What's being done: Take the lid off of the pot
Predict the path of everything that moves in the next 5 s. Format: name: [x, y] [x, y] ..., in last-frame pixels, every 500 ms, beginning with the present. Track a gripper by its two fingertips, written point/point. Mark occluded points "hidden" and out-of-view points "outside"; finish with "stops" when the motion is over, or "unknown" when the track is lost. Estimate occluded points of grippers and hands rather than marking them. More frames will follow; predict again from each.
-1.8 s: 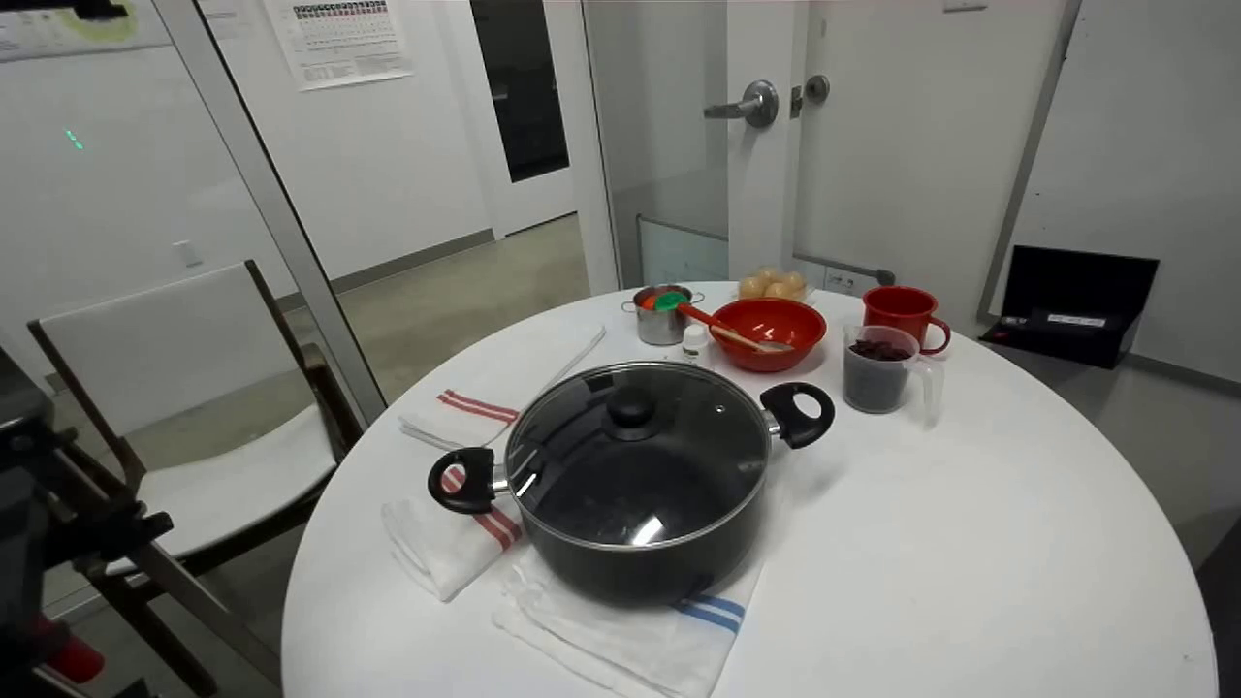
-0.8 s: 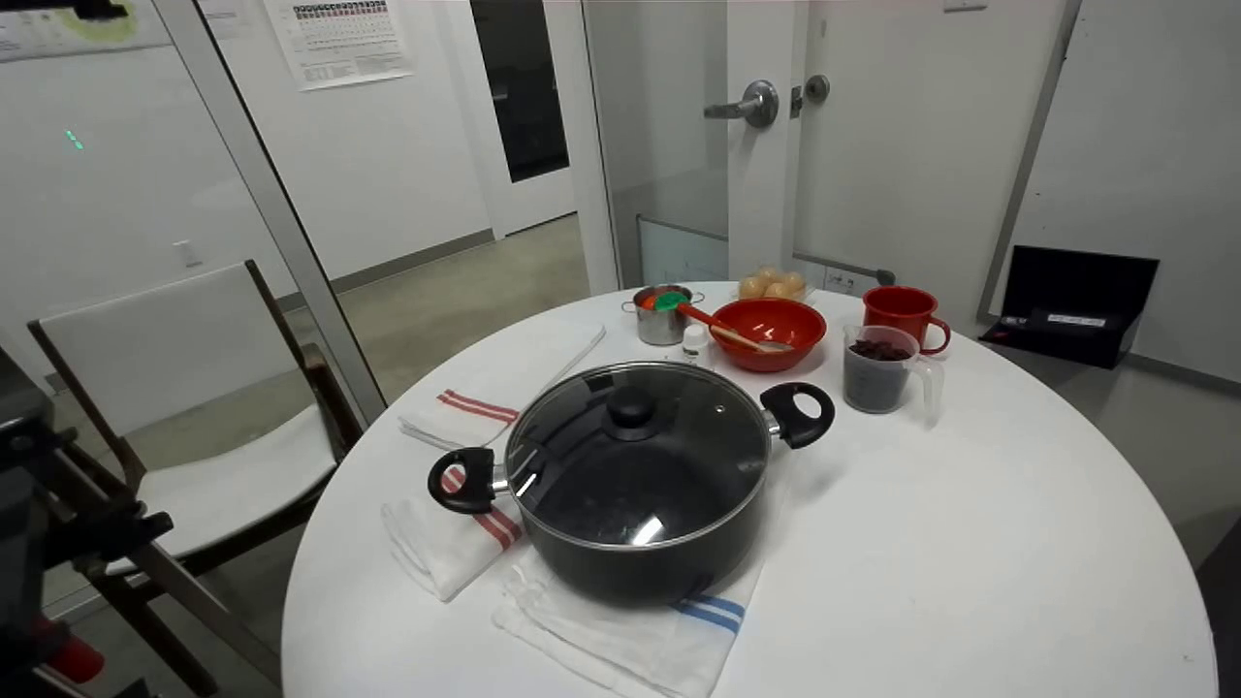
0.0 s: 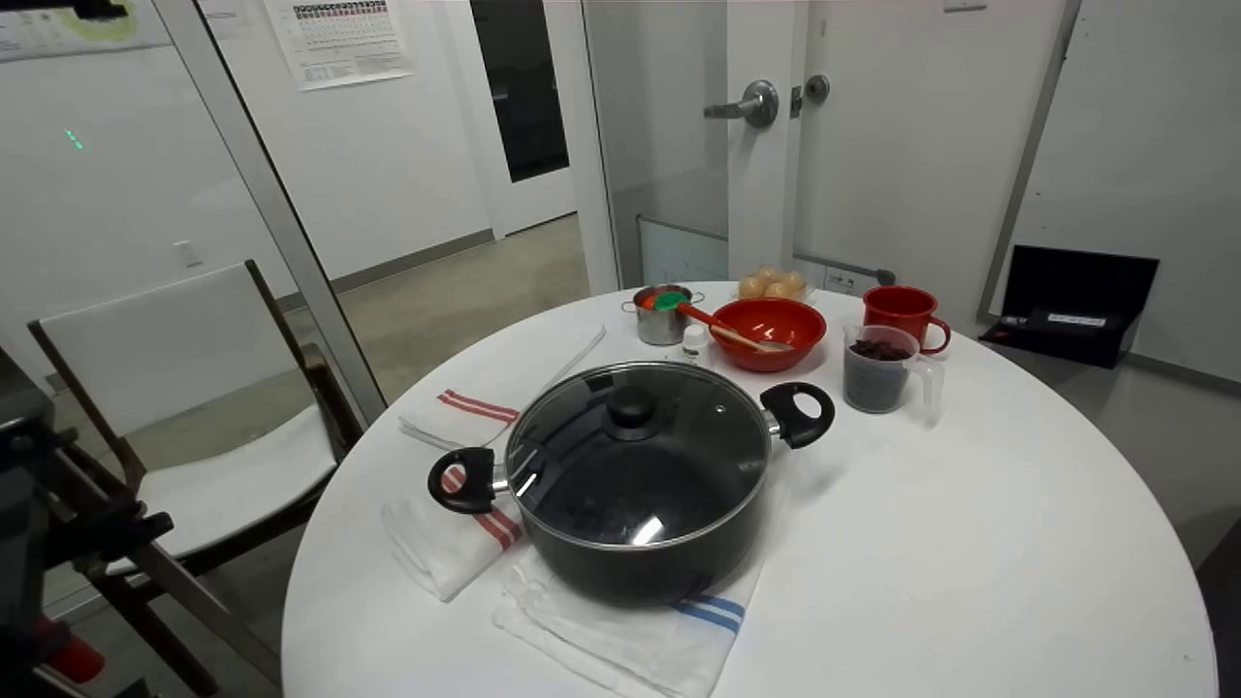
glass lid with black knob: [638, 452] [638, 452] [638, 452] [638, 452] [638, 452] [638, 452] [638, 452] [638, 452] [638, 452] [634, 449] [615, 415]
gripper: outside [366, 100]/[339, 97] [529, 237]/[490, 214] [586, 331]/[547, 296] [635, 373]/[594, 333] [652, 411]/[612, 367] [659, 441]/[622, 390] [651, 447]/[619, 394] [646, 432]/[628, 402] [643, 433]/[626, 403] [617, 402]/[601, 372]

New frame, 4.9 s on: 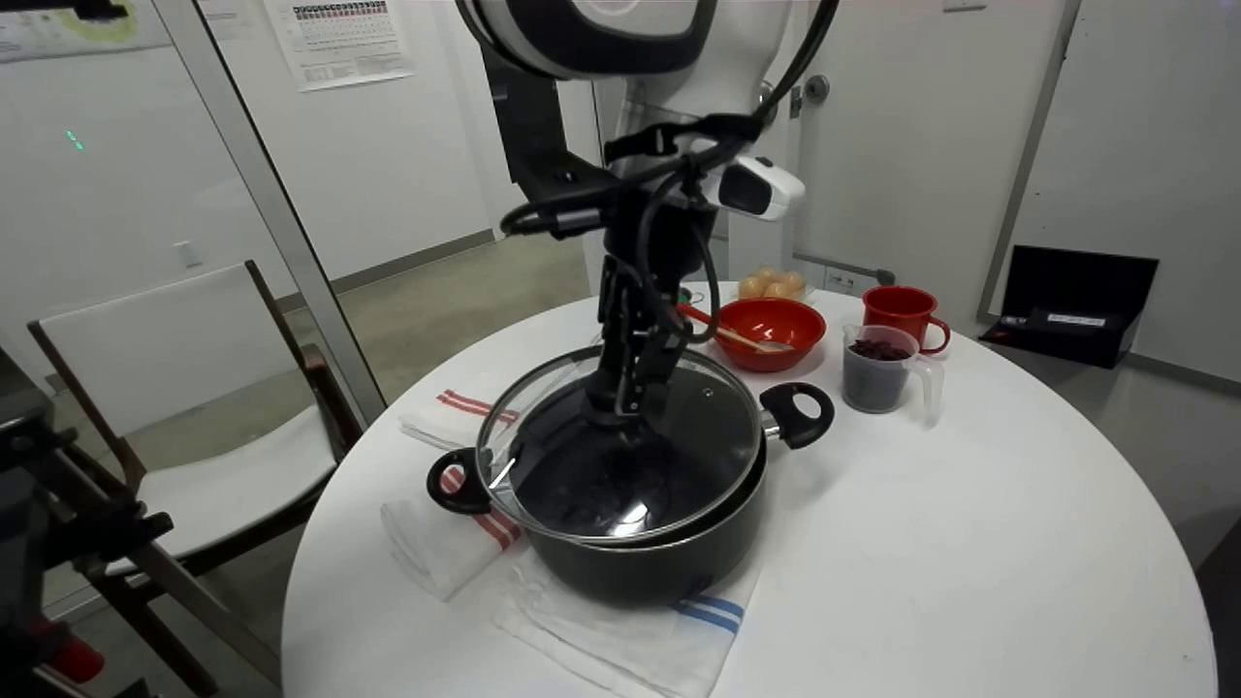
glass lid with black knob: [619, 440] [606, 347] [587, 306] [567, 269] [549, 240] [535, 265] [521, 290] [518, 322] [519, 355] [520, 389] [523, 393]
gripper: [627, 417]/[610, 387] [612, 319]/[591, 297] [583, 207]/[555, 203] [560, 175]/[530, 178] [563, 207]/[533, 211] [565, 213]/[535, 217] [536, 261]/[508, 262] [529, 307]/[501, 306] [523, 346]/[496, 343] [531, 370]/[506, 365] [537, 372]/[511, 366]

